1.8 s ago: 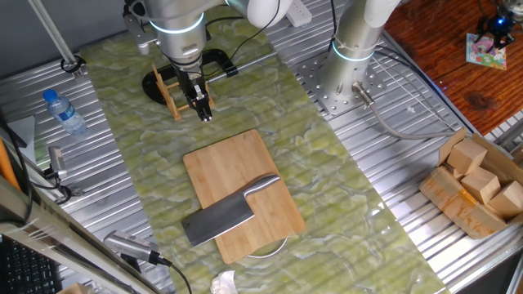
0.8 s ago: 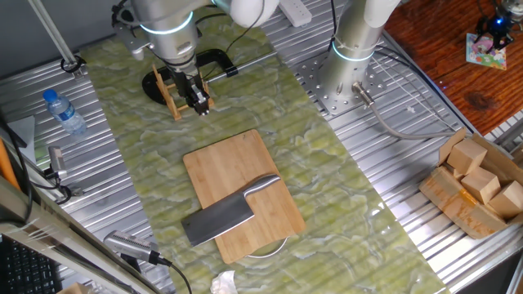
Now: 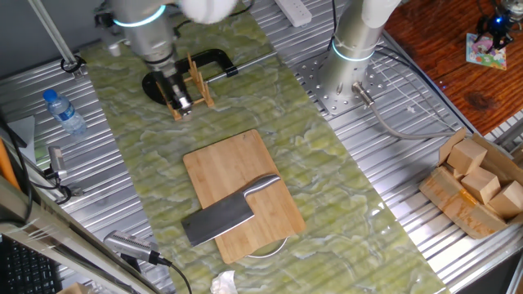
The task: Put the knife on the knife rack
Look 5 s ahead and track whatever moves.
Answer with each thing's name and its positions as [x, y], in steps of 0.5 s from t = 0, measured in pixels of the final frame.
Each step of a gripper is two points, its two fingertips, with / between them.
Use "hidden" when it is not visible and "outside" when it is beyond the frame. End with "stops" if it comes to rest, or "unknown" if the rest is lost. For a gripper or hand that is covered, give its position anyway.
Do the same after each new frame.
robot gripper: [187, 114]/[186, 112] [181, 142]/[180, 143] [180, 162]/[181, 165] [181, 168]/[184, 171] [181, 168]/[184, 171] [180, 167]/[183, 171] [179, 167]/[183, 171] [180, 167]/[184, 171] [181, 172]/[185, 177] [182, 176]/[186, 181] [182, 177]/[186, 183]

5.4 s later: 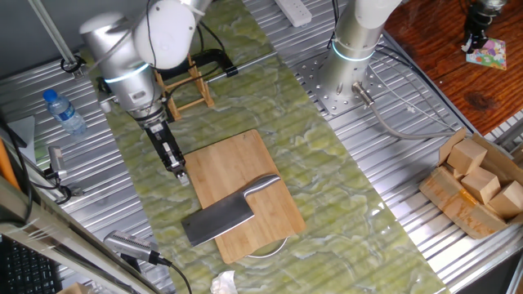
robot gripper: [182, 177]/[186, 184] [183, 178]/[187, 184] [181, 185]/[185, 191] [181, 200]/[184, 205] [181, 202]/[184, 208] [181, 204]/[184, 209] [183, 208]/[186, 212] [186, 211]/[188, 215] [188, 213]/[190, 216] [191, 215]/[193, 218] [194, 217]/[195, 220]

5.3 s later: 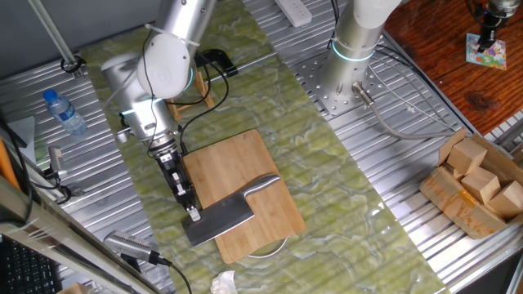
steel cleaver knife: [227, 211] [227, 211] [227, 212] [228, 213] [228, 212] [228, 211] [228, 210] [229, 207] [229, 205] [230, 202] [227, 196]
robot gripper: [196, 219]/[197, 221] [197, 222]/[198, 223] [197, 223]/[198, 225] [197, 222]/[198, 224] [196, 220]/[197, 222] [195, 217]/[196, 219] [195, 215]/[195, 216] [195, 214]/[196, 215] [196, 213]/[197, 214] [197, 213]/[198, 214] [195, 210]/[196, 210]

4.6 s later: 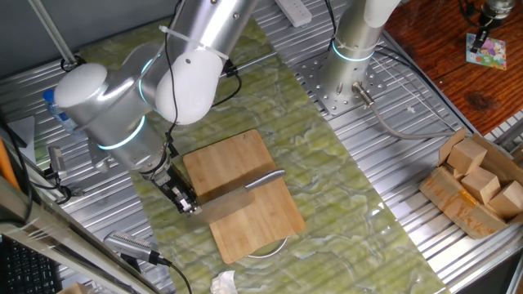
steel cleaver knife: [230, 201] [226, 194] [225, 191] [225, 194] [226, 198] stops

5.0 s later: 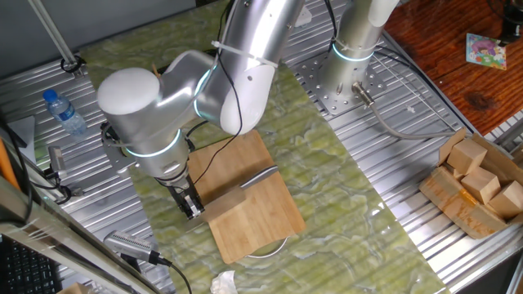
steel cleaver knife: [227, 199] [224, 191] [221, 183] [213, 169] [217, 170] [214, 167] [212, 164] [210, 161] [203, 134] [201, 123] [202, 123]
robot gripper: [197, 216]/[197, 215] [195, 207]/[195, 207] [194, 199]/[194, 198] [186, 185]/[187, 184] [186, 185]/[186, 185] [186, 184]/[186, 183] [185, 183]/[185, 181] [185, 181]/[185, 180] [182, 152]/[182, 151] [182, 136]/[182, 136] [182, 137]/[182, 136]

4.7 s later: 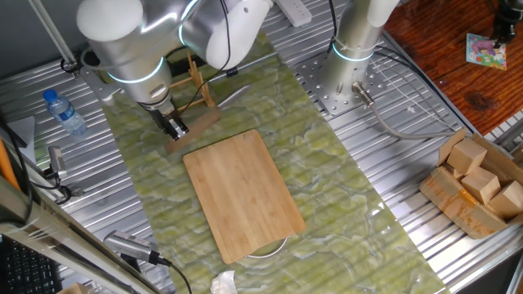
steel cleaver knife: [202, 123] [202, 122] [202, 121] [195, 101] [191, 81] [195, 77] [196, 77] [195, 74] stops
robot gripper: [182, 136]/[182, 136] [181, 137]/[181, 136] [181, 137]/[181, 136] [178, 115]/[178, 114] [178, 94]/[178, 93] [178, 89]/[178, 89] [174, 89]/[174, 88] [172, 85]/[172, 84] stops

